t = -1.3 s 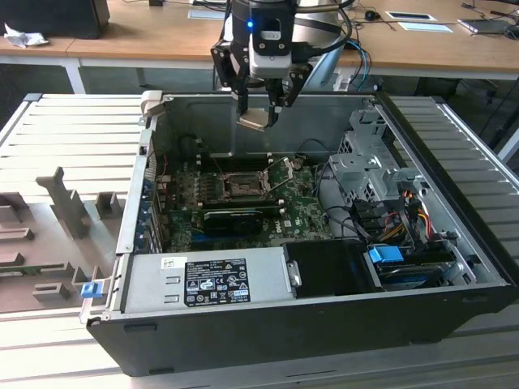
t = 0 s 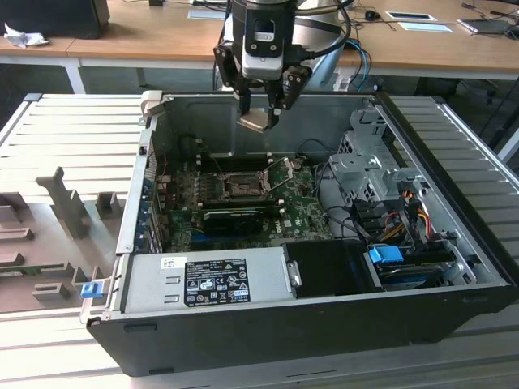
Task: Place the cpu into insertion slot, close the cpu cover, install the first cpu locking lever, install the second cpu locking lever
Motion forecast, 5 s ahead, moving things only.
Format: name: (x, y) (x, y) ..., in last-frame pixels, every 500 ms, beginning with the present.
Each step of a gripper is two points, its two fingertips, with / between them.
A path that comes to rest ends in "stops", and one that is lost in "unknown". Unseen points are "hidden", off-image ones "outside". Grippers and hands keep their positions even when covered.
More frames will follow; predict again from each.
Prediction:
gripper: (271, 131)/(247, 122) (271, 133)/(247, 123) (271, 135)/(247, 125) (271, 135)/(247, 125) (271, 136)/(247, 125) (271, 136)/(247, 126) (271, 137)/(248, 126) (271, 138)/(249, 126) (271, 141)/(251, 128) (271, 143)/(254, 128) (271, 144)/(256, 129)

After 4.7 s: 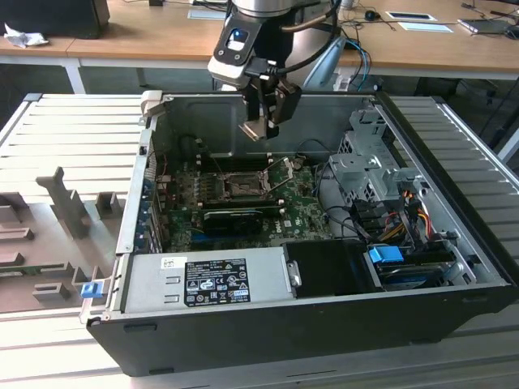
silver cpu chip: (259, 129) (259, 129) (260, 130) (261, 130) (261, 131) (262, 132) (262, 134) (261, 137) (261, 140) stops
gripper: (271, 144)/(255, 128) (270, 145)/(256, 129) (270, 146)/(258, 129) (269, 147)/(260, 130) (268, 148)/(262, 130) (268, 148)/(262, 131) (267, 150)/(263, 132) (266, 154)/(262, 136) (266, 158)/(262, 140) stops

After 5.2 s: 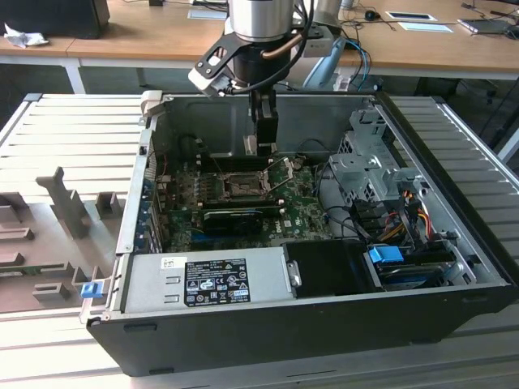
silver cpu chip: (260, 145) (260, 146) (260, 147) (259, 148) (259, 149) (259, 150) (259, 152) (259, 153) (258, 154) (258, 155) (257, 159)
gripper: (265, 162)/(262, 144) (265, 163)/(262, 145) (265, 164)/(262, 146) (265, 165)/(262, 147) (265, 166)/(261, 148) (264, 168)/(261, 150) (264, 169)/(261, 151) (264, 170)/(260, 152) stops

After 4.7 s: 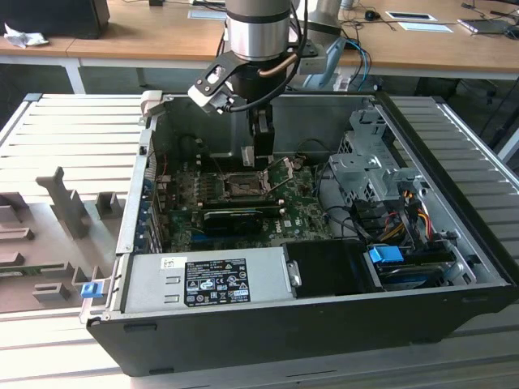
silver cpu chip: (258, 156) (257, 161) (255, 165) (255, 167) (255, 170) (255, 172) (253, 175) (252, 177) stops
gripper: (263, 173)/(260, 155) (262, 177)/(259, 159) (260, 183)/(257, 165) (260, 184)/(257, 166) (260, 186)/(257, 169) (259, 189)/(257, 171) (257, 193)/(254, 175) (257, 194)/(254, 176) (256, 195)/(254, 177) stops

